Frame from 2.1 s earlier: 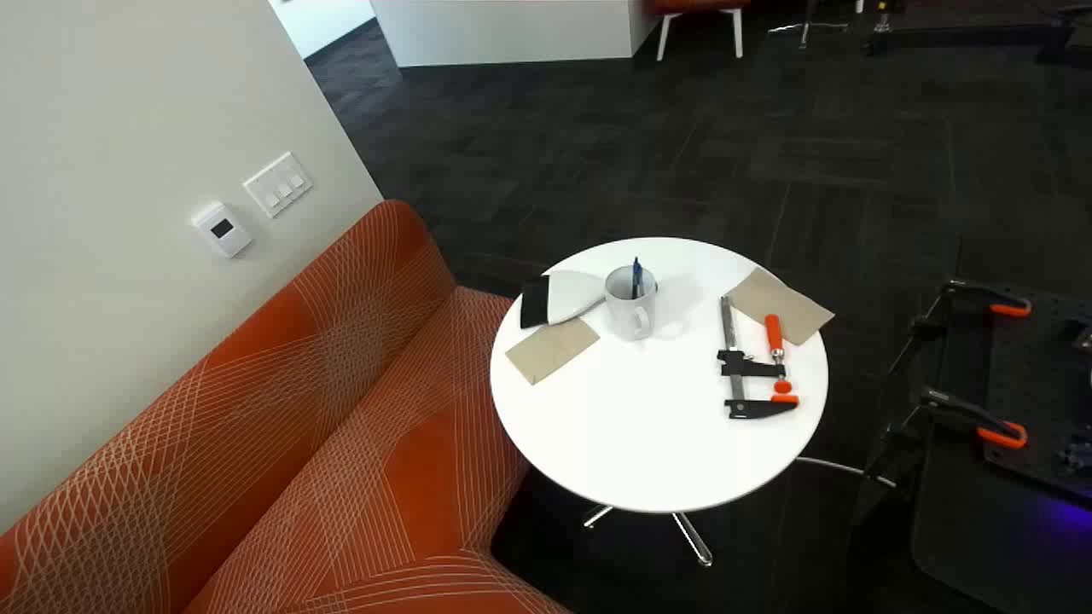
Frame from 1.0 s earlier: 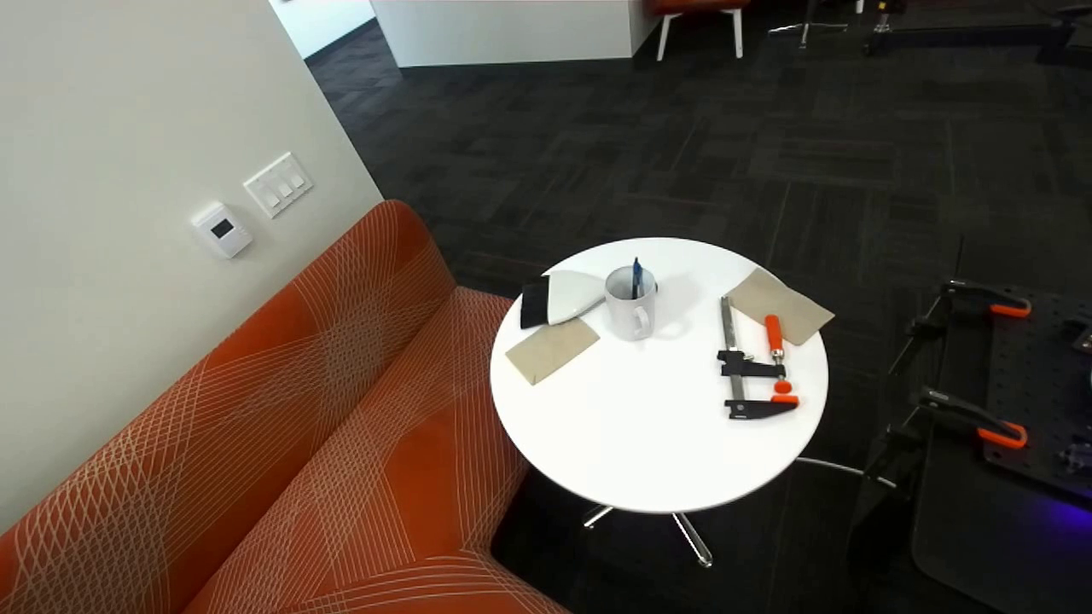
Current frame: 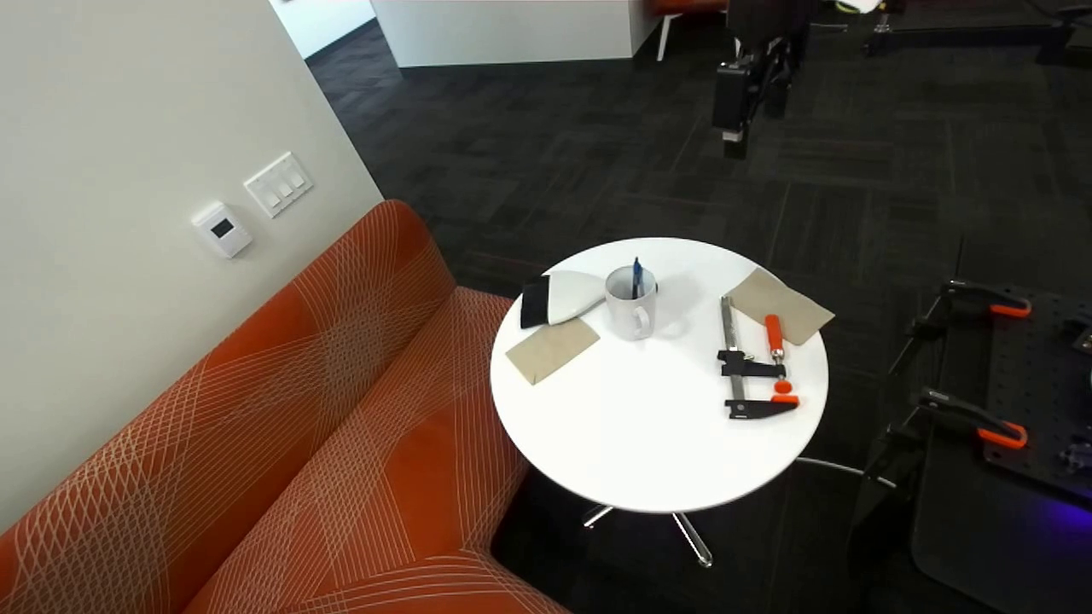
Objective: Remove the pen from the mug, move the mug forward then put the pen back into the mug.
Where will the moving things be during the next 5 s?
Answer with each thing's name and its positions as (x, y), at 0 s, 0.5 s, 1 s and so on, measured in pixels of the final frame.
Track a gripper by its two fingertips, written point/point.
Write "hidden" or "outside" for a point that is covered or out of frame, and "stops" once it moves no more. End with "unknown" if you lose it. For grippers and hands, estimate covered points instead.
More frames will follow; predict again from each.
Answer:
gripper: (769, 115)/(734, 153) (766, 121)/(732, 159) (725, 149)/(670, 173) (700, 185)/(639, 198) (683, 239)/(623, 249) (679, 240)/(620, 249) (673, 245)/(617, 254) (659, 260)/(609, 266) (643, 276)/(616, 279) stops

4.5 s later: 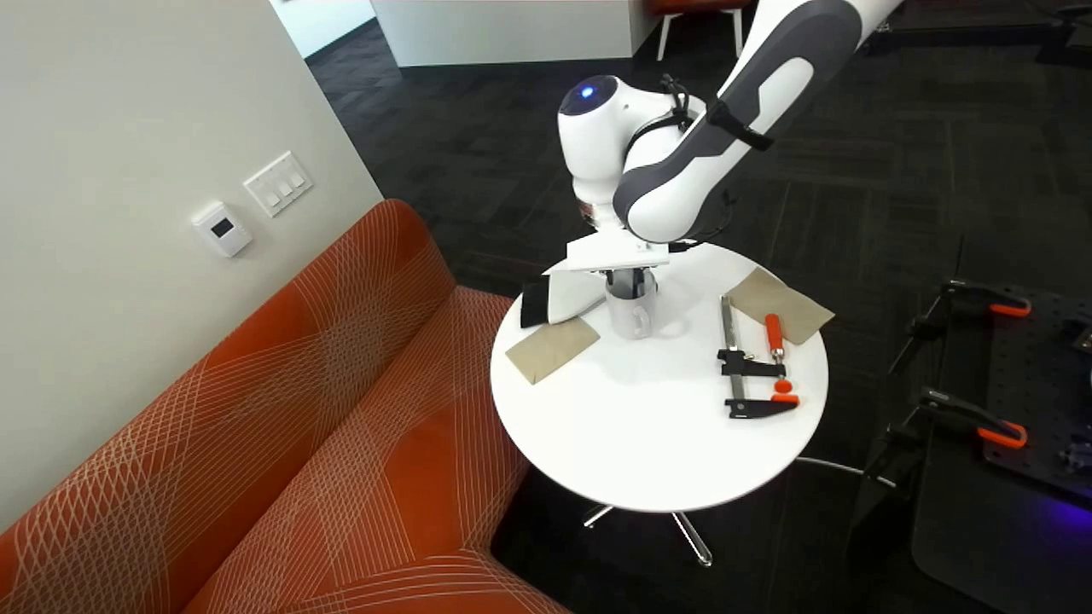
blue pen: (635, 290) (635, 290) (635, 290) (635, 290) (635, 291) (633, 293) (632, 284) (635, 276) (638, 268) (640, 317) (634, 353)
gripper: (641, 278)/(612, 280) (640, 281)/(618, 283) (643, 280)/(624, 282) (642, 283)/(623, 285) (635, 282)/(627, 283) (628, 275)/(621, 276) (633, 248)/(624, 249) (637, 223)/(627, 224) (639, 248)/(629, 251) (639, 297)/(631, 302) (629, 341)/(623, 347)

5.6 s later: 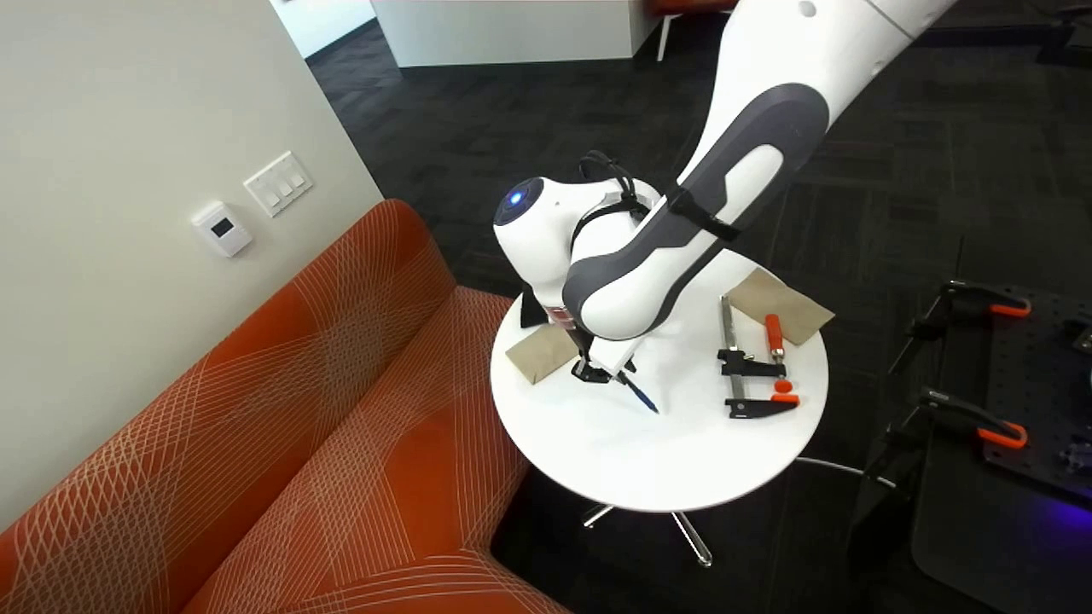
blue pen: (633, 387) (621, 412) (625, 408) stops
gripper: (629, 370)/(622, 380) (623, 344)/(595, 377) (611, 297)/(568, 334) (631, 246)/(584, 274) (661, 223)/(614, 244) (675, 233)/(629, 250) (680, 251)/(636, 269) (675, 258)/(632, 275) (677, 258)/(635, 275) (675, 263)/(634, 281) (667, 277)/(638, 289)

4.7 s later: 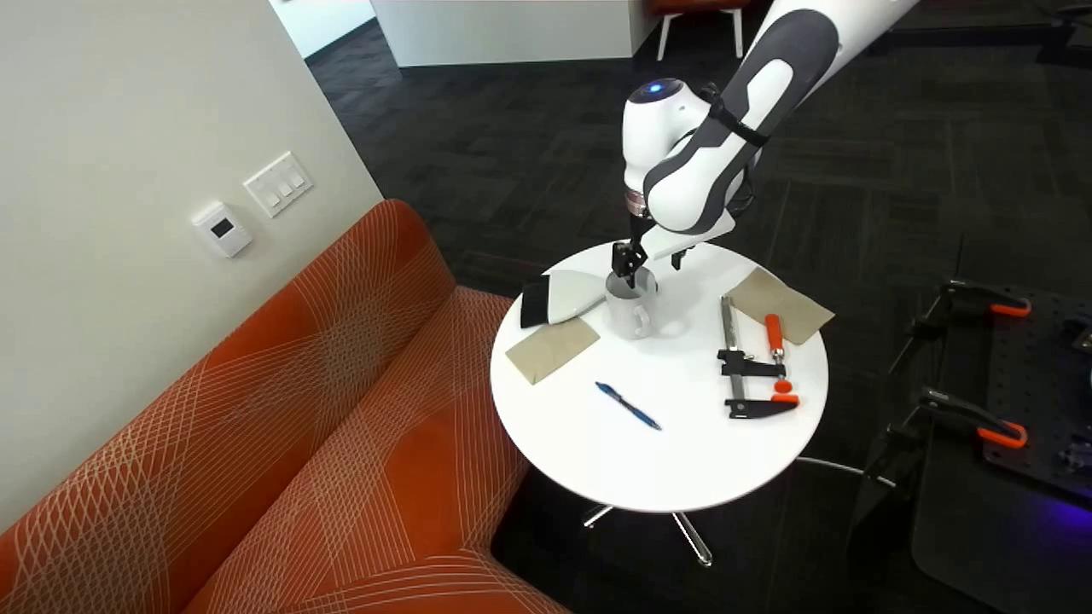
white mug: (631, 302) (631, 301) (630, 298) (641, 283) (663, 249) (677, 229) (677, 235) (675, 242) stops
gripper: (675, 266)/(634, 284) (662, 280)/(641, 290) (652, 286)/(647, 287) (661, 277)/(656, 278) (688, 240)/(684, 241) (703, 221)/(699, 222) (703, 229)/(698, 230) (699, 240)/(694, 241) (702, 235)/(680, 239) (719, 210)/(673, 215) (717, 209)/(669, 221)

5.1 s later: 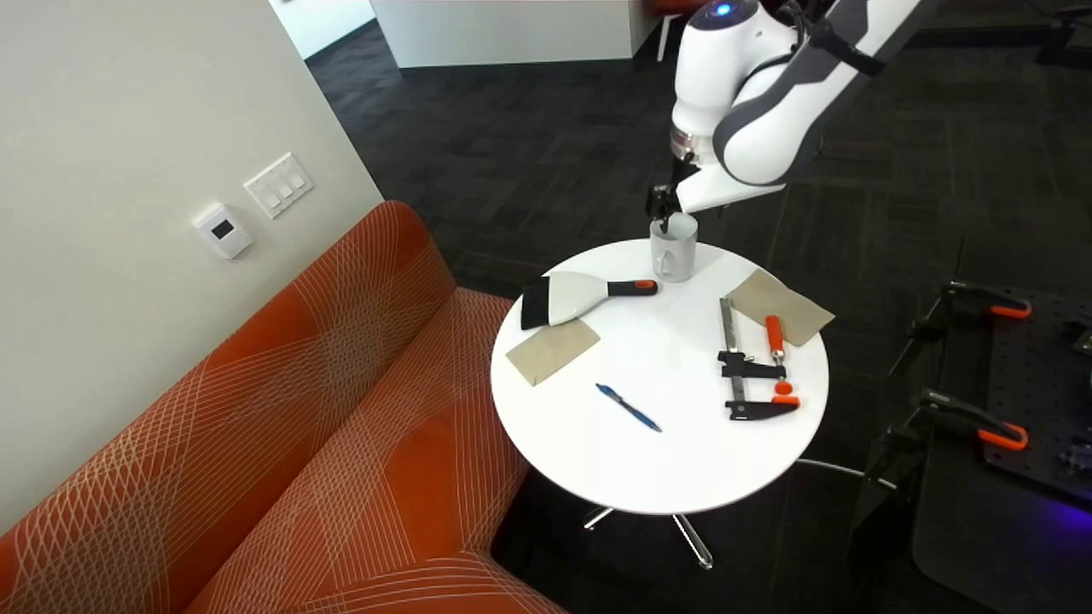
gripper: (714, 213)/(666, 226) (695, 249)/(651, 274) (691, 298)/(655, 333) (687, 311)/(657, 351) (680, 313)/(649, 352) (659, 332)/(630, 372) (654, 356)/(625, 395) (649, 363)/(622, 402) (637, 368)/(609, 404) (631, 369)/(602, 405) (626, 377)/(608, 399)

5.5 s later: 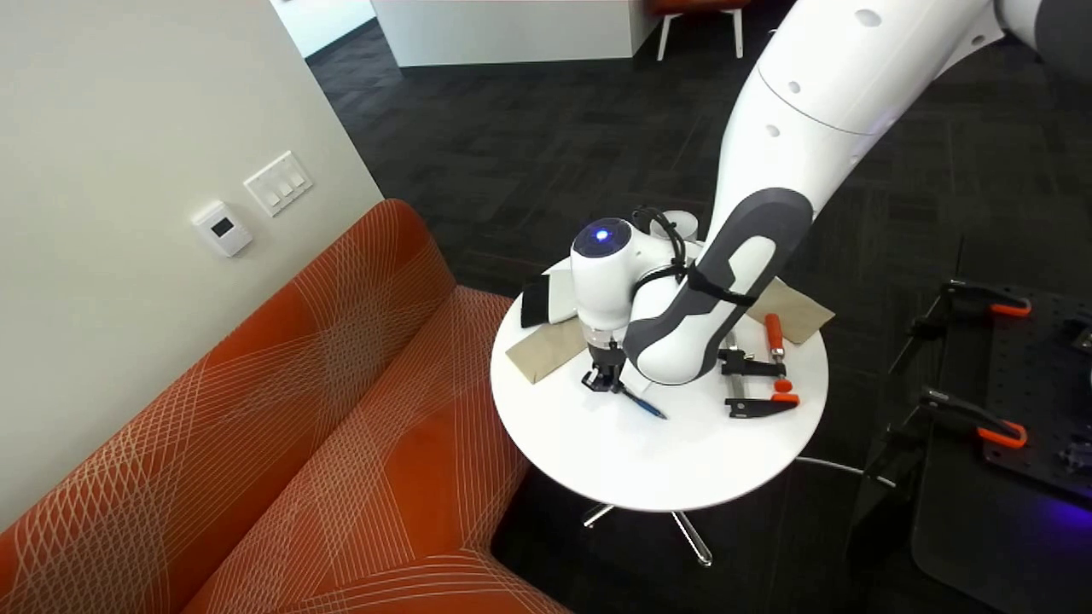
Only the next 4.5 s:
blue pen: (633, 397) (641, 367) (648, 337) (655, 309) (654, 306) (649, 278) (647, 252) hidden hidden hidden
gripper: (619, 383)/(614, 388) (611, 368)/(606, 373) (621, 320)/(615, 325) (635, 292)/(629, 298) (636, 291)/(630, 297) (634, 253)/(626, 258) (632, 215)/(624, 219) (641, 187)/(632, 190) (656, 163)/(647, 165) (665, 151)/(657, 152)

